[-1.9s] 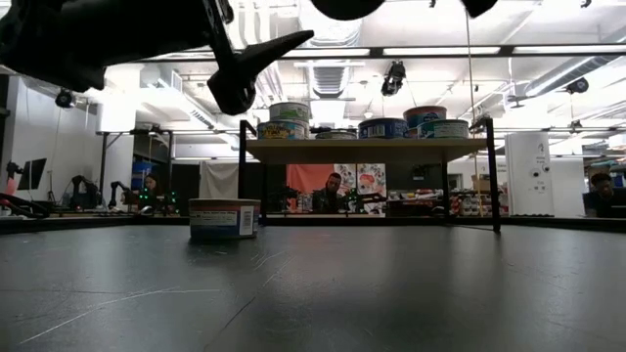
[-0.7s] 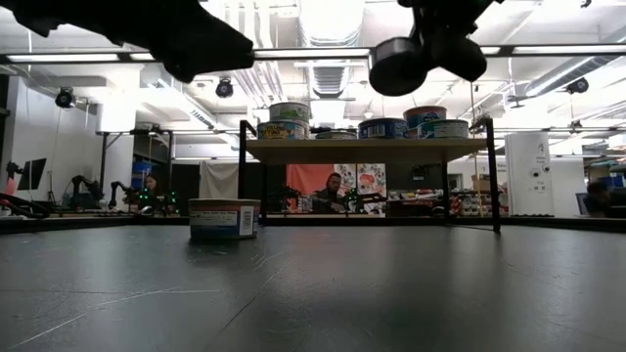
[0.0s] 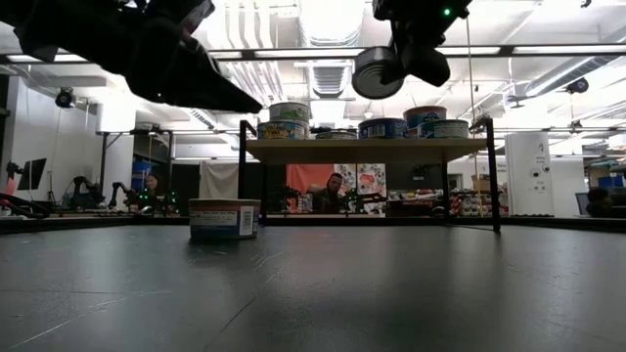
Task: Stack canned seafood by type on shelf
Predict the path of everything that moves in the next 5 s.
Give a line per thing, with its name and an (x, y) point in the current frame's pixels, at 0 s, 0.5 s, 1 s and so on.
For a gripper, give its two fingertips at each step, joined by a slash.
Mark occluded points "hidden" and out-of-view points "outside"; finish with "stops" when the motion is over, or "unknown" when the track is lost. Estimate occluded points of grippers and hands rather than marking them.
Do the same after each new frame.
dark blue seafood can: (379, 73) (380, 95) (384, 102) (383, 102) (381, 103) (381, 103) (381, 104) (382, 106) stops
left gripper: (259, 112)/(262, 107) (259, 101)/(262, 93) (263, 89)/(266, 81) (263, 89)/(266, 81) (263, 89)/(266, 81) (263, 89)/(267, 81) (263, 89)/(267, 80) (264, 87)/(268, 76) (264, 85)/(268, 71) (265, 83)/(269, 66) (276, 39)/(277, 20)
right gripper: (381, 81)/(387, 51) (383, 100)/(392, 71) (394, 113)/(389, 80) (394, 113)/(387, 80) (391, 113)/(385, 81) (392, 113)/(385, 80) (393, 114)/(385, 78) (393, 101)/(385, 73) (393, 84)/(385, 66) (393, 66)/(384, 60) (419, 18)/(414, 12)

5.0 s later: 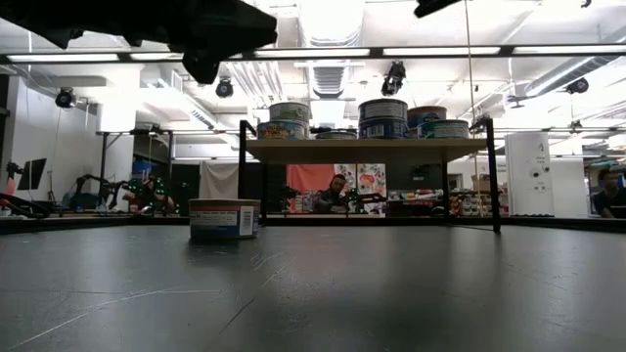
left gripper: (276, 39)/(277, 20) (279, 22)/(280, 9) (281, 14)/(281, 6) (283, 6)/(283, 3) (286, 0)/(285, 0) (290, 1)/(289, 0) (290, 4)/(290, 0) (290, 6)/(291, 0) (290, 6)/(291, 0) (275, 30)/(276, 22) (245, 93)/(248, 83)
right gripper: (419, 18)/(414, 12) (451, 48)/(446, 43) (426, 67)/(421, 62) (401, 86)/(396, 80) (380, 105)/(375, 98) (378, 116)/(373, 110) (379, 116)/(374, 110) (379, 116)/(374, 110) (381, 117)/(376, 112) (398, 96)/(394, 90) (453, 79)/(448, 74)

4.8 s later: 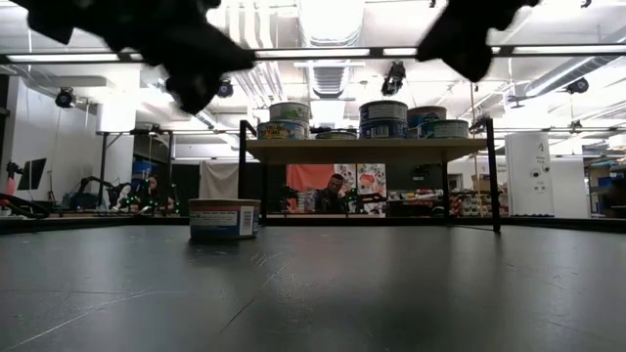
left gripper: (253, 66)/(255, 55) (232, 133)/(236, 125) (219, 182)/(225, 176) (218, 198)/(224, 192) (215, 193)/(221, 187) (218, 201)/(225, 196) (225, 193)/(231, 188) (216, 170)/(222, 164) (203, 143)/(208, 137) (196, 132)/(201, 126) (207, 175)/(212, 169)
right gripper: (420, 62)/(415, 56) (504, 105)/(498, 101) (560, 131)/(553, 128) (569, 132)/(561, 129) (564, 130)/(555, 127) (561, 129)/(552, 127) (540, 128)/(534, 123) (489, 124)/(483, 118) (431, 120)/(425, 113) (384, 119)/(378, 110) (379, 124)/(373, 115)

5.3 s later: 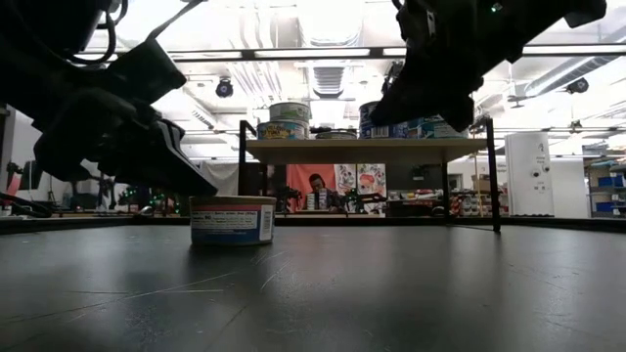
red and blue seafood can: (232, 220) (232, 220) (231, 219) (231, 219) (231, 218) (228, 214) (226, 213) (224, 211) (214, 197) (228, 197) (302, 128)
left gripper: (211, 197)/(217, 191) (210, 197)/(216, 191) (207, 197)/(214, 191) (205, 197)/(212, 192) (203, 197)/(209, 192) (200, 197)/(205, 192) (197, 198)/(203, 193) (194, 199)/(200, 194) (184, 214)/(190, 207) (188, 199)/(195, 193) (216, 70)/(220, 62)
right gripper: (377, 127)/(370, 117) (366, 144)/(354, 126) (354, 158)/(334, 131) (341, 171)/(313, 135) (330, 189)/(300, 149) (324, 183)/(293, 142) (306, 196)/(274, 155) (268, 225)/(232, 184) (246, 218)/(209, 178) (256, 217)/(222, 191) (333, 147)/(307, 116)

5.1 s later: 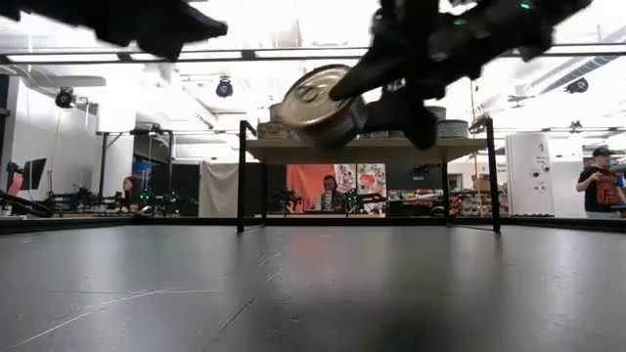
red and blue seafood can: (323, 108) (352, 90) (366, 25) (355, 5) (339, 0) (335, 0) (327, 0) (307, 5) (293, 24) (309, 23) (332, 11)
left gripper: (224, 34)/(227, 25) (280, 6)/(283, 0) (291, 39)/(296, 30) (304, 17)/(305, 8) (315, 4)/(308, 0) (315, 2)/(308, 0) (312, 3)/(306, 0) (293, 5)/(291, 0) (276, 15)/(274, 3) (288, 13)/(286, 3) (311, 2)/(308, 0)
right gripper: (354, 127)/(331, 95) (377, 114)/(366, 59) (386, 54)/(387, 0) (370, 21)/(373, 0) (356, 4)/(360, 0) (344, 7)/(351, 0) (339, 13)/(349, 0) (353, 40)/(361, 0) (369, 27)/(379, 0) outside outside

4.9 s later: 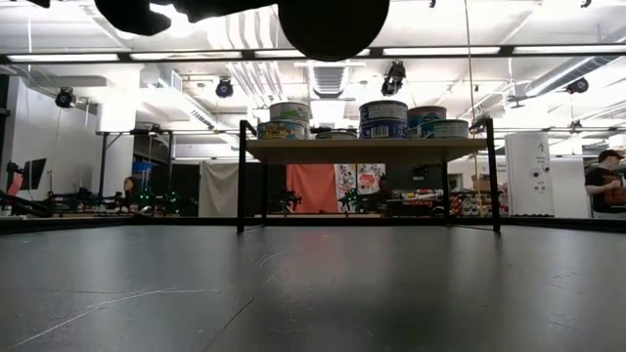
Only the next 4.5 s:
red and blue seafood can: (333, 8) (331, 23) (363, 25) (383, 15) (403, 48) (414, 67) (420, 76) (421, 81) (423, 85) (424, 88)
left gripper: (311, 0)/(308, 0) (312, 8)/(308, 0) (310, 34)/(303, 17) (277, 27)/(271, 17) (223, 9)/(223, 4) (227, 18)/(230, 7) (253, 6)/(251, 0) (247, 5)/(245, 0) stops
right gripper: outside (357, 0)/(360, 0) (376, 12)/(374, 0) (391, 13)/(391, 4) (403, 44)/(404, 21) (412, 66)/(411, 42) (418, 75)/(415, 52) (419, 79)/(416, 57) (420, 83)/(418, 62) (421, 89)/(419, 66)

